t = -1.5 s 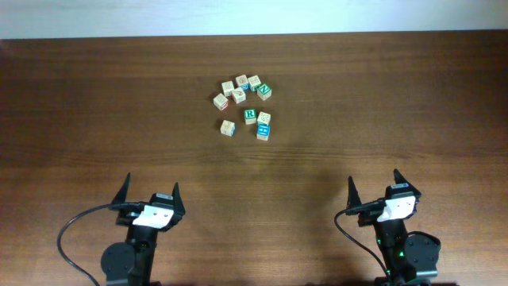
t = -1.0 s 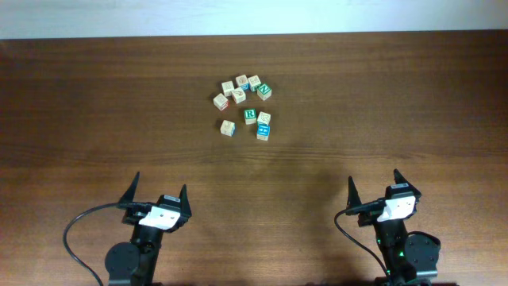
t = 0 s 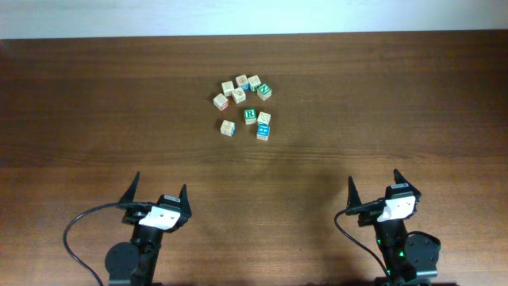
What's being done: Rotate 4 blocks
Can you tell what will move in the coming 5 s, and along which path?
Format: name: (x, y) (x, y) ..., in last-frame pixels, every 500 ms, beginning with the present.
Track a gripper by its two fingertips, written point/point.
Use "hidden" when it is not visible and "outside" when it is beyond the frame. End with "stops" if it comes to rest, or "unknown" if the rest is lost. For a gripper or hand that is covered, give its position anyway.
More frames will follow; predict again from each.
blue letter block: (263, 132) (263, 132) (263, 132) (263, 132) (263, 132) (267, 136) (276, 146) (286, 157) stops
wooden picture block with green side: (264, 119) (264, 119) (264, 119) (264, 119) (264, 119) (264, 119) (264, 119) (264, 119) (265, 127) (273, 153) (272, 154)
robot's left gripper: (140, 173)/(182, 185) (139, 173)/(181, 184) (143, 166)/(186, 180) (174, 100)/(206, 123) (156, 114)/(186, 109) (155, 122)/(185, 116) (157, 124)/(188, 117) (156, 125)/(192, 117) (156, 125)/(192, 117) (156, 125)/(192, 117) (141, 127)/(175, 116)
robot's right gripper: (351, 177)/(393, 170) (351, 177)/(393, 170) (351, 175)/(394, 165) (331, 136)/(367, 123) (278, 103)/(310, 106) (254, 128)/(269, 130) (286, 156)/(292, 156) (260, 100)/(276, 102) (260, 117)/(270, 119) (267, 152)/(278, 153) (238, 96)/(259, 95)

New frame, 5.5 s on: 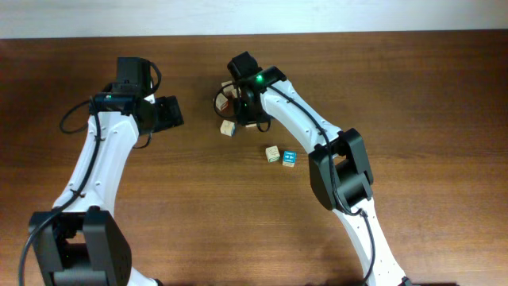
blue letter block: (289, 159) (289, 159) (289, 159) (289, 159) (289, 159) (289, 159) (289, 159) (289, 159) (288, 159) (283, 160) (272, 161)
wooden picture block with green side: (272, 154) (272, 154) (272, 154) (272, 154) (272, 154) (272, 154) (273, 156) (274, 159) (275, 160) (270, 160) (260, 161)
green R block: (251, 120) (251, 159) (251, 159) (252, 159) (256, 160) (256, 160) (256, 160) (256, 160) (256, 160) (253, 160) (245, 161)
pale wooden block with thin marking: (228, 128) (228, 128) (228, 128) (231, 145) (238, 161) (238, 161) (238, 161) (238, 161) (238, 161) (236, 161) (230, 162)
robot's left gripper: (141, 127)/(175, 116) (141, 128)/(176, 117) (120, 133)/(155, 118) (121, 133)/(155, 118) (127, 132)/(158, 118) (165, 126)/(204, 118) (157, 120)/(195, 110) (160, 126)/(196, 117) (198, 129)/(206, 128) (199, 132)/(208, 130) (197, 124)/(203, 123)
robot's right gripper: (244, 119)/(253, 118) (241, 157)/(260, 155) (219, 122)/(235, 123) (228, 149)/(237, 149) (229, 149)/(246, 148) (305, 53)/(314, 51) (268, 125)/(273, 125) (267, 149)/(271, 150) (309, 148)/(310, 148) (289, 159)/(289, 159) (267, 150)/(268, 151)

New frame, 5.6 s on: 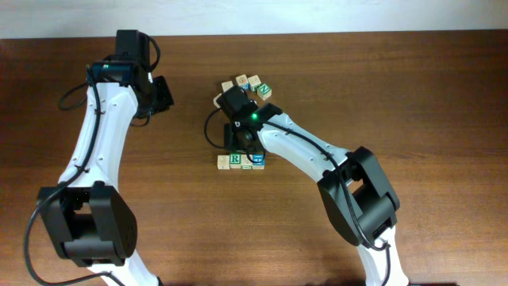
robot's left gripper: (153, 108)/(162, 104) (153, 110)/(162, 106) (190, 139)/(190, 138) (195, 142)/(195, 142) (207, 143)/(207, 143) (207, 146)/(207, 146) (209, 159)/(209, 159) (216, 161)/(216, 161) (213, 164)/(213, 164) (217, 163)/(217, 163) (218, 162)/(218, 162)
robot's right gripper: (234, 143)/(241, 143) (233, 152)/(240, 151) (282, 114)/(282, 114) (313, 123)/(313, 123) (287, 150)/(287, 150) (282, 159)/(282, 159) (278, 158)/(279, 158) (273, 158)/(273, 159) (268, 160)/(268, 160) stops

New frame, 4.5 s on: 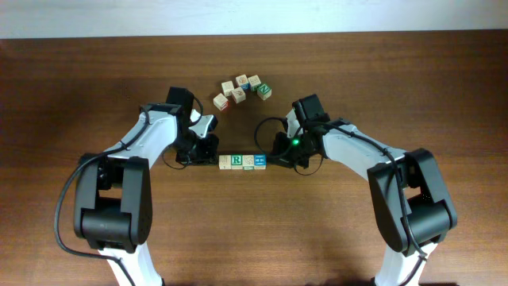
blue letter block: (260, 162) (260, 162) (259, 162) (254, 161) (249, 161) (249, 165) (251, 165) (251, 165) (251, 165) (248, 162) (240, 158)
wooden picture block with green side: (248, 162) (248, 162) (247, 162) (242, 161) (237, 161) (237, 164) (239, 164) (239, 164) (239, 164) (236, 162) (228, 159)
green R block: (237, 162) (237, 162) (236, 162) (231, 161) (225, 161) (225, 163) (228, 164) (228, 164) (228, 164) (224, 162) (216, 160)
pale wooden block with thin marking: (225, 162) (225, 162) (224, 162) (219, 161) (213, 161) (213, 162) (216, 162) (216, 162) (216, 162) (213, 162) (206, 160)
robot's left gripper: (217, 163)/(217, 163) (218, 162)/(218, 162) (218, 162)/(218, 162) (214, 161)/(214, 161) (209, 162)/(209, 162) (199, 163)/(199, 163) (209, 158)/(209, 158) (207, 157)/(207, 157) (211, 161)/(211, 161) (206, 161)/(206, 161) (201, 161)/(201, 161)
robot's right gripper: (268, 160)/(268, 160) (268, 161)/(268, 161) (267, 162)/(267, 162) (261, 160)/(261, 160) (254, 160)/(254, 160) (257, 168)/(258, 168) (259, 166)/(260, 166) (259, 166)/(259, 166) (259, 166)/(259, 166) (251, 160)/(252, 160) (246, 160)/(246, 160)

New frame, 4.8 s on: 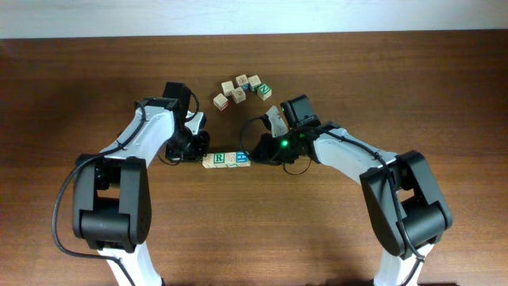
blue letter block: (243, 159) (234, 156) hidden hidden hidden hidden hidden hidden (206, 150) stops
wooden picture block with green side: (231, 160) (222, 158) hidden hidden hidden hidden hidden hidden (208, 155) stops
green R block: (219, 160) (211, 159) stops
robot's left gripper: (204, 161)/(204, 161) (197, 161)/(197, 161) (206, 160)/(206, 160) (185, 153)/(185, 153) (184, 153)/(184, 153) (184, 153)/(184, 153) (151, 121)/(157, 120) (126, 128)/(169, 120) (126, 128)/(169, 120) (126, 128)/(169, 120) (130, 138)/(171, 134)
robot's right gripper: (249, 158)/(249, 158) (240, 156)/(240, 156) (215, 155)/(215, 155) (207, 145)/(207, 145) (196, 145)/(203, 144) (192, 142)/(201, 140) (271, 120)/(297, 112) (371, 166)/(424, 157) (366, 170)/(409, 169) (358, 175)/(399, 172) (358, 175)/(399, 172)

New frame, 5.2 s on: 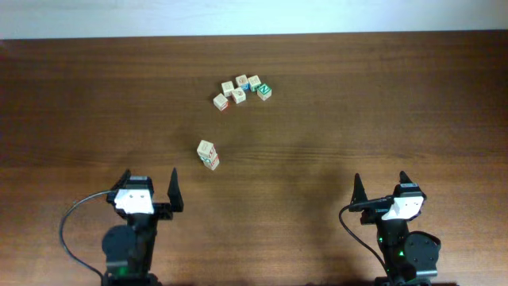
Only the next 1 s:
robot's left gripper: (130, 171)/(173, 171) (125, 180)/(169, 179) (125, 180)/(169, 179)

